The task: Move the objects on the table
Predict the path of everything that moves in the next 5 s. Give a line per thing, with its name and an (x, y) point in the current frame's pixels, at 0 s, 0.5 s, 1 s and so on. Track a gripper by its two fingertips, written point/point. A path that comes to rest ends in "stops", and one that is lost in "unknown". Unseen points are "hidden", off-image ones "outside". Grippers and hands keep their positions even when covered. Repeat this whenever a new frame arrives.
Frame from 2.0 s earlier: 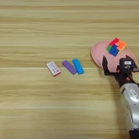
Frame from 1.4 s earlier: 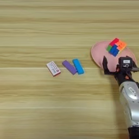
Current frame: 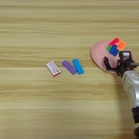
multicolored Rubik's cube: (116, 47) (116, 50) (115, 53) (113, 58) (111, 64) (111, 64) (111, 64) (112, 62) (113, 61) stops
pink plate: (114, 58) (113, 59) (112, 61) (110, 66) (109, 73) stops
black robot gripper: (105, 57)/(127, 57) (101, 61)/(123, 60) (98, 65)/(119, 63) (96, 71)/(118, 66) (94, 77)/(117, 71) (106, 71)/(128, 66) (104, 70)/(126, 65) (104, 67)/(124, 62) (103, 64)/(123, 60) (102, 61)/(122, 57) (102, 61)/(122, 57)

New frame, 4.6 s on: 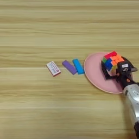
multicolored Rubik's cube: (113, 61) (113, 61) (113, 61) (113, 61) (115, 58) (118, 54) hidden (138, 66) stops
black robot gripper: (102, 61)/(122, 56) (102, 61)/(122, 57) (103, 61)/(121, 57) (104, 61)/(121, 58) (107, 59)/(123, 56) (109, 55)/(126, 52) outside (135, 66)/(138, 65) (135, 64)/(138, 64) outside outside

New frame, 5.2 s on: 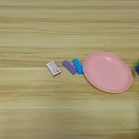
pink plate: (107, 72) (107, 72) (107, 72) (107, 72) (107, 72) (107, 72) (112, 73) (117, 74) stops
black robot gripper: outside (138, 64)/(138, 65) outside (121, 46)/(138, 47) (114, 52)/(133, 53) (102, 62)/(124, 63) (103, 65)/(125, 67) (107, 64)/(129, 67) (105, 60)/(126, 62) (92, 56)/(112, 55) (74, 57)/(93, 51)

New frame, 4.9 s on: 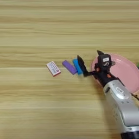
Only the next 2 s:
black robot gripper: (78, 55)/(97, 50) (60, 63)/(78, 55) (46, 70)/(62, 59) (45, 72)/(61, 61) (43, 75)/(59, 64)

